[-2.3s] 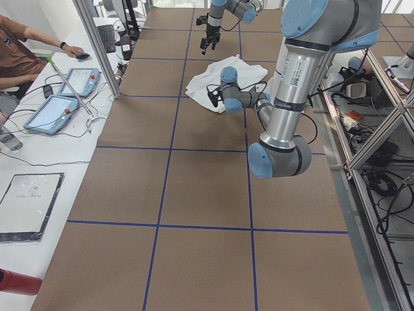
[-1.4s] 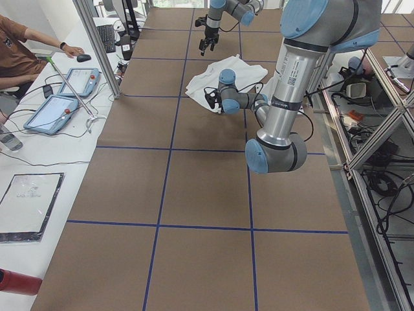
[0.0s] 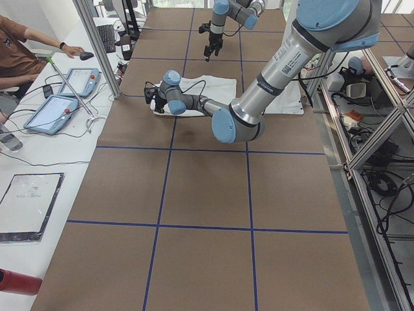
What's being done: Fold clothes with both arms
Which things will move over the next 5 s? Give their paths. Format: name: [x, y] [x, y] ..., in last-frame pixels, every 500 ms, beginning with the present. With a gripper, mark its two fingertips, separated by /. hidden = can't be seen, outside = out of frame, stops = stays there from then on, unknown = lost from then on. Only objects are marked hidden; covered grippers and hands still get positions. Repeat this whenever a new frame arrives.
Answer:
robot's left gripper: [157, 111]/[156, 110] [158, 107]/[157, 100] [167, 105]/[166, 98] [168, 105]/[167, 98] [168, 106]/[167, 99] [168, 106]/[167, 99] stops
robot's right gripper: [208, 62]/[216, 57] [214, 68]/[221, 62] [225, 81]/[228, 73] [233, 85]/[231, 75] [235, 87]/[232, 77] [234, 86]/[230, 76] [232, 78]/[228, 68] [231, 77]/[229, 66] [226, 82]/[231, 75] [224, 83]/[232, 78] [225, 84]/[232, 79]

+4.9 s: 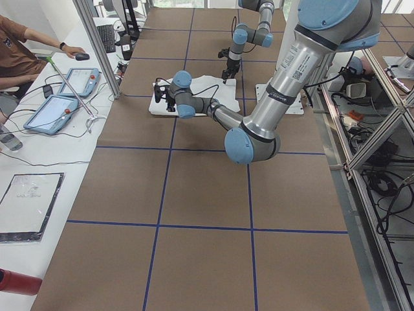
white garment: [195, 97] [195, 97] [195, 97] [195, 97] [195, 97] [195, 97] [195, 97] [195, 96] [195, 96] [202, 95] [209, 94]
robot's left gripper: [168, 109]/[167, 103] [168, 110]/[167, 103] [168, 108]/[168, 101] [181, 106]/[180, 99] [211, 108]/[209, 101] [233, 112]/[229, 105] [238, 112]/[234, 106] [240, 114]/[236, 106] [239, 111]/[237, 109] [248, 101]/[248, 100] [255, 85]/[255, 84]
robot's right gripper: [225, 84]/[232, 79] [227, 84]/[231, 82] [230, 83]/[230, 83] [230, 81]/[231, 81] [230, 80]/[231, 80] [230, 80]/[231, 80] [230, 80]/[231, 80] [230, 80]/[231, 80] [231, 80]/[231, 80] [235, 78]/[236, 77] [242, 66]/[242, 66]

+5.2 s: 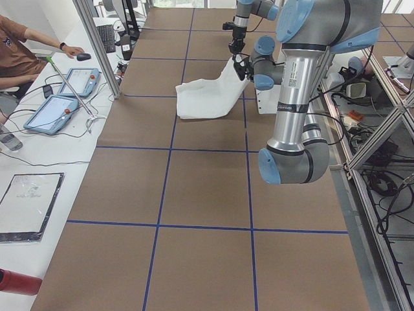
white garment: [213, 94] [206, 97] [201, 98] [199, 98] stops
robot's left gripper: [248, 79]/[248, 78] [216, 86]/[215, 85] [196, 98]/[196, 98] [169, 119]/[168, 110] [165, 124]/[165, 109] [160, 132]/[165, 117] [154, 151]/[163, 136] [147, 168]/[160, 153] [148, 176]/[160, 161] [153, 192]/[164, 173] [163, 194]/[173, 174]
robot's right gripper: [234, 61]/[235, 61] [207, 63]/[207, 63] [189, 73]/[190, 73] [168, 76]/[172, 74] [162, 65]/[170, 60] [170, 43]/[175, 38] [180, 21]/[181, 16] [192, 9]/[191, 3] [205, 7]/[204, 1] [207, 8]/[206, 2] [209, 10]/[208, 4]

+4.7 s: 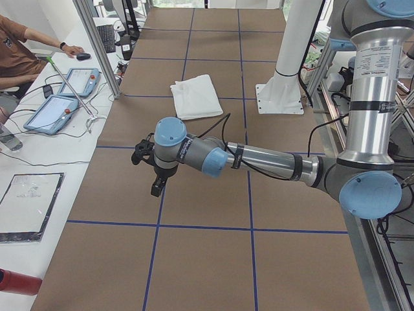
robot's left gripper: [157, 192]/[168, 173] [164, 194]/[174, 174] [165, 192]/[175, 172] [165, 194]/[175, 174] [165, 193]/[175, 173] [166, 193]/[175, 173] [166, 192]/[176, 172] [163, 193]/[173, 173] [160, 190]/[170, 170] stops

